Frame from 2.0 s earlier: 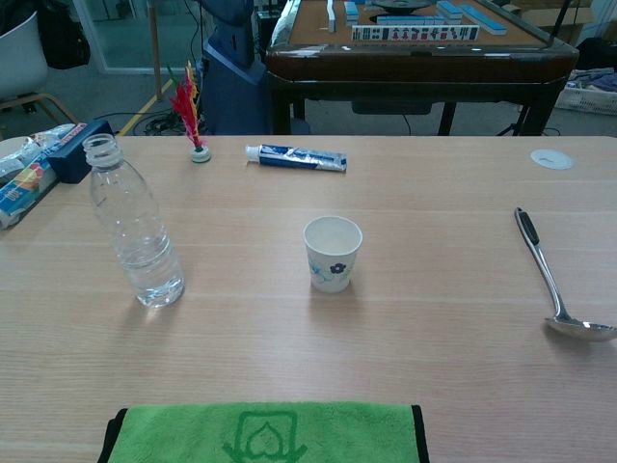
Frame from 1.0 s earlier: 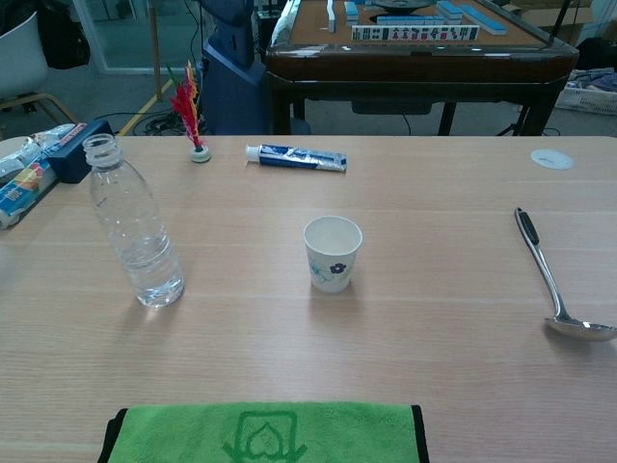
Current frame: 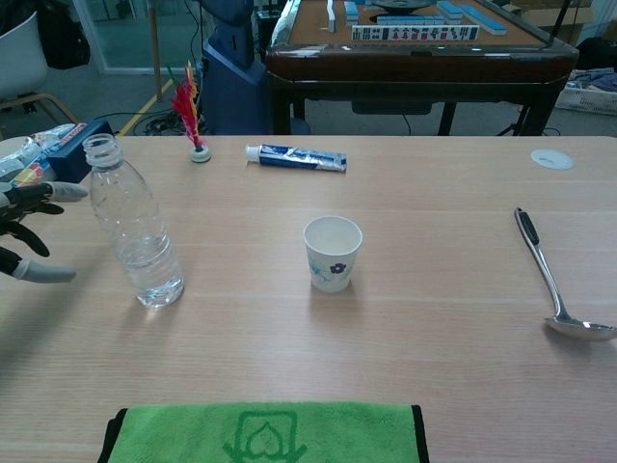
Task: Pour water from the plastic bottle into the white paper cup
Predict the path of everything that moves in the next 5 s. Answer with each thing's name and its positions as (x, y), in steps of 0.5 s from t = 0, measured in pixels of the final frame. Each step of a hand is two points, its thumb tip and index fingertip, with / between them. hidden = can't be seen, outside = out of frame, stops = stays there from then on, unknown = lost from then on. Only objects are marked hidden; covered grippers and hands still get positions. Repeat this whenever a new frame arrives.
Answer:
clear plastic bottle: (134, 228) (134, 228) (144, 229) (155, 227) (155, 227) (159, 227) (164, 227) (177, 220) (203, 205) (211, 211) (216, 219)
five-fingered robot hand: (74, 274)/(86, 192) (131, 275)/(142, 198) (159, 269)/(160, 196) (178, 257)/(169, 191) (184, 260)/(179, 202) (194, 256)/(190, 209) (198, 252)/(184, 211) (210, 250)/(198, 200) (227, 248)/(226, 195) (222, 249)/(232, 196) (214, 255)/(230, 203)

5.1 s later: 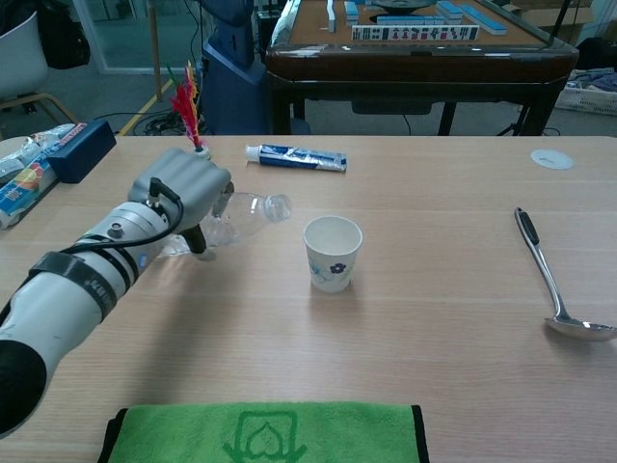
clear plastic bottle: (217, 221) (229, 234) (235, 226) (226, 211) (223, 200) (223, 196) (222, 197) (224, 210) (236, 218) (254, 218) (214, 176)
five-fingered robot hand: (212, 257)/(229, 205) (216, 269)/(240, 220) (227, 259)/(251, 211) (217, 246)/(245, 198) (213, 237)/(244, 190) (211, 233)/(245, 187) (210, 234)/(245, 188) (215, 246)/(245, 198) (230, 255)/(250, 204) (249, 258)/(258, 203) (237, 211)/(229, 159)

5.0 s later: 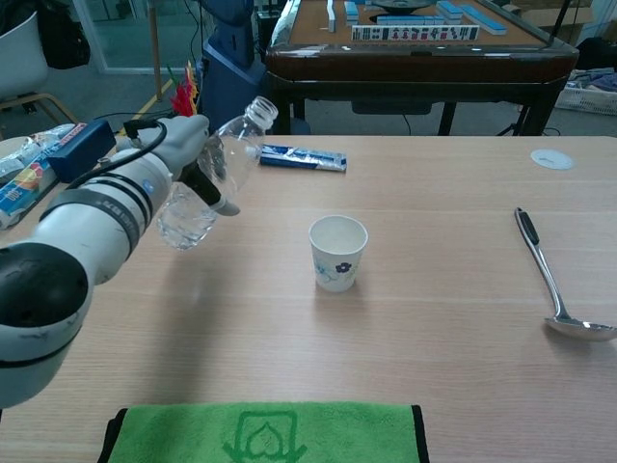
clear plastic bottle: (214, 176) (191, 163) (175, 162) (147, 184) (129, 193) (121, 196) (118, 206) (117, 214) (114, 215) stops
five-fingered robot hand: (237, 211)/(229, 159) (222, 192)/(200, 147) (213, 186)/(185, 149) (186, 205)/(158, 169) (169, 212)/(141, 176) (159, 215)/(136, 179) (154, 225)/(143, 185) (151, 234)/(148, 188) (145, 243)/(140, 187) (134, 255)/(129, 193) (99, 261)/(100, 190)

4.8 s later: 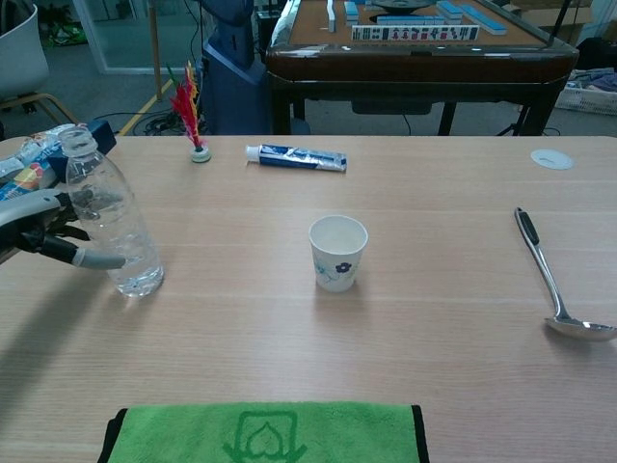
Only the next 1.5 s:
five-fingered robot hand: (124, 261)/(121, 198) (60, 260)/(68, 178) outside outside

